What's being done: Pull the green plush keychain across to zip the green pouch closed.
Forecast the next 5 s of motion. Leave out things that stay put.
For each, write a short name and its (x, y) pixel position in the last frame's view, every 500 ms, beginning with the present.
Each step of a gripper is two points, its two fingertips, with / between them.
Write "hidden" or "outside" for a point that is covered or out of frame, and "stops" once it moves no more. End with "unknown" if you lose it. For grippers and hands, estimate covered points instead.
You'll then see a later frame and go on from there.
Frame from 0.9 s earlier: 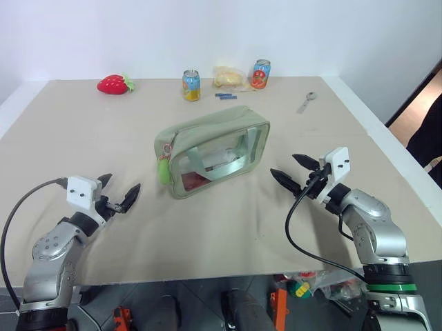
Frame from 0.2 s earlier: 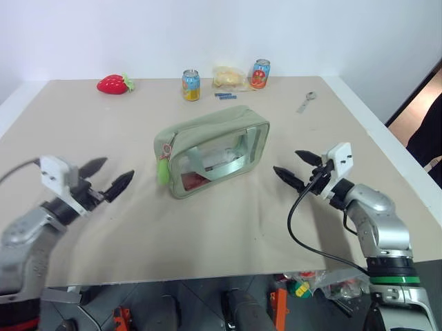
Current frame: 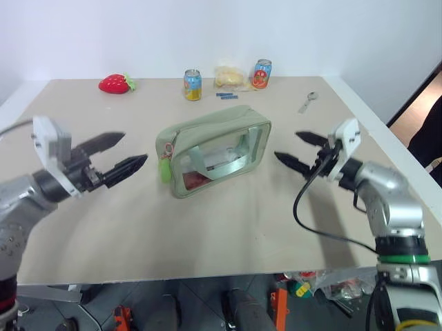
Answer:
green plush keychain: (164, 170) (159, 167) (152, 165) (150, 164) (149, 164) (149, 161) (149, 159) (148, 158) (144, 159) stops
left gripper: (125, 134)/(148, 155) (170, 146)/(186, 172) (166, 146)/(184, 171) (169, 142)/(186, 168) (169, 141)/(185, 166) (158, 149)/(173, 165) (147, 156)/(161, 164) (145, 161)/(156, 164) (147, 161)/(152, 164) (139, 159)/(147, 164) (138, 159)/(145, 163)
right gripper: (295, 133)/(274, 152) (263, 106)/(251, 134) (259, 122)/(252, 128) (266, 138)/(259, 145) (271, 148)/(262, 154) (270, 147)/(262, 153) (269, 147)/(261, 153) (267, 148)/(260, 154) (265, 151)/(257, 158) stops

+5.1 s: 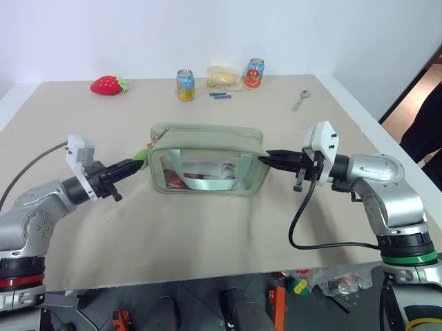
green zippered pouch: (209, 159) (211, 159) (211, 160) (210, 160) (209, 159) (210, 159) (215, 159) (219, 159) (220, 159) (224, 155) (228, 152)
green plush keychain: (142, 158) (165, 105) (193, 130) (189, 126) (184, 123) (184, 121) (187, 120) (191, 120) (193, 120) (199, 79) (230, 79)
left gripper: (139, 160)/(144, 162) (159, 105)/(165, 109) (188, 137)/(192, 143) (173, 140)/(181, 152) (156, 145)/(169, 159) (157, 147)/(163, 152) (162, 148)/(166, 150) (165, 148)/(169, 150) (166, 148)/(171, 150) (170, 142)/(174, 144) (174, 139)/(178, 141)
right gripper: (266, 152)/(258, 159) (268, 150)/(260, 157) (268, 151)/(260, 158) (267, 150)/(259, 157) (265, 150)/(257, 157) (266, 150)/(260, 170) (213, 101)/(203, 134) (191, 105)/(183, 129) (187, 126)/(183, 134) (200, 77)/(194, 86) (231, 77)/(224, 85)

